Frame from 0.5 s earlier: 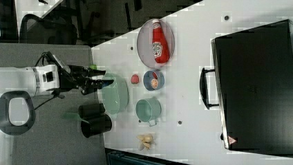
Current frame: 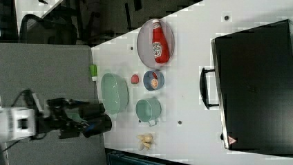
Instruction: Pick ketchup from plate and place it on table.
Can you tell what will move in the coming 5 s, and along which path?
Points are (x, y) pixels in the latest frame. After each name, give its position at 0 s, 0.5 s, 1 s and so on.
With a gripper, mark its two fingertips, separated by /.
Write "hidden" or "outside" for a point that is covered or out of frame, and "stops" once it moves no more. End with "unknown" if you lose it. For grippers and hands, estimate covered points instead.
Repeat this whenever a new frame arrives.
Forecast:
red ketchup bottle: (160, 43) (160, 43) (160, 43) (160, 43) (159, 42) (159, 41) (153, 41) (144, 43) (135, 44) (125, 49) (113, 57)
black robot gripper: (89, 103)/(96, 125) (112, 92)/(118, 105) (136, 80)/(140, 85) (152, 69)/(156, 70) (159, 60)/(163, 62) (165, 51)/(170, 53) (163, 48)/(167, 50) (153, 49)/(157, 52) (143, 51)/(148, 53) (133, 58)/(138, 60) (122, 71)/(128, 72)

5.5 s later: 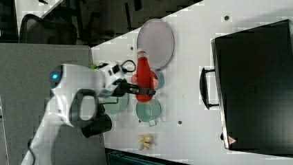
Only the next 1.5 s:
red ketchup bottle: (144, 78) (160, 83) (171, 87) (175, 89)
black robot gripper: (152, 91)/(155, 93) (166, 94)/(170, 97) (174, 95)/(178, 98) (171, 93)/(175, 95)

